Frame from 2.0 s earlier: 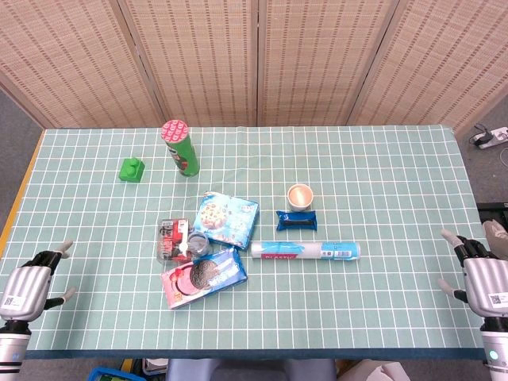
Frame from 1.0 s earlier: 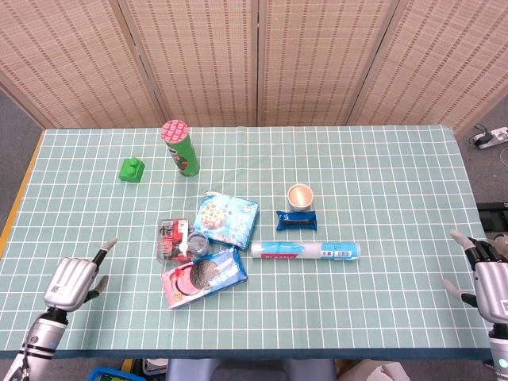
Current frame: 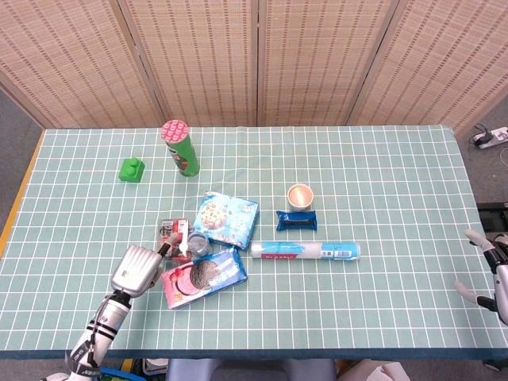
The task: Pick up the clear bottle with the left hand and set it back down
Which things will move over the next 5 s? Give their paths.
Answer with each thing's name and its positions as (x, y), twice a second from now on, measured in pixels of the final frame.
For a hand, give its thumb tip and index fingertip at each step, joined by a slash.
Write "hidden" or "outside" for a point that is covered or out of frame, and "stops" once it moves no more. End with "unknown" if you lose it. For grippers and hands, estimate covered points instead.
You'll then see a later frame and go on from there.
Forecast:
clear tube-shaped bottle with white cap: (194, 248) (196, 248) (201, 247) (200, 247) (200, 247) (200, 247) (198, 246) (198, 244) (198, 237) (178, 229) (138, 221)
left robot hand: (161, 270)/(176, 234) (176, 268)/(194, 232) (187, 266)/(202, 230) (190, 275)/(199, 228) (201, 260)/(202, 229) (206, 249)/(204, 231) (204, 244)/(203, 232) (208, 241)/(206, 233) (206, 229)/(204, 222) (183, 221)/(181, 214) (145, 212)/(141, 207)

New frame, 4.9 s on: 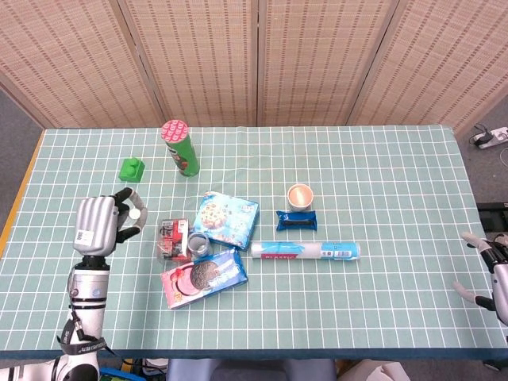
clear tube-shaped bottle with white cap: (137, 220) (139, 225) (124, 220) (124, 220) (124, 220) (127, 220) (159, 227) (181, 232) (181, 230) (182, 233) (188, 235)
left robot hand: (145, 212)/(142, 206) (143, 214)/(139, 209) (133, 212)/(129, 207) (129, 211)/(125, 206) (129, 210)/(125, 205) (135, 210)/(131, 206) (162, 217)/(158, 212) (185, 221)/(181, 216) (185, 220)/(181, 215) (185, 222)/(181, 217) (193, 229)/(189, 223)

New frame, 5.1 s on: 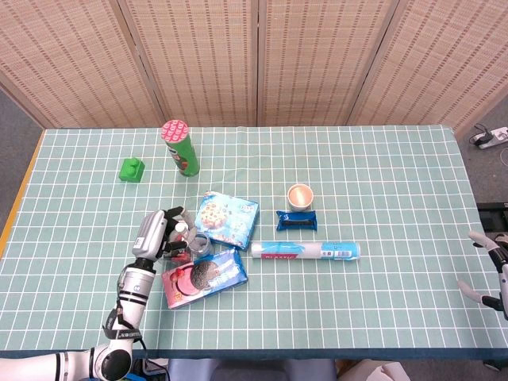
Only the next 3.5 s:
left robot hand: (194, 230)/(191, 225) (198, 231)/(195, 226) (199, 233)/(197, 227) (196, 243)/(194, 225) (181, 252)/(179, 224) (137, 260)/(135, 230) (90, 275)/(89, 245) (75, 287)/(75, 255)

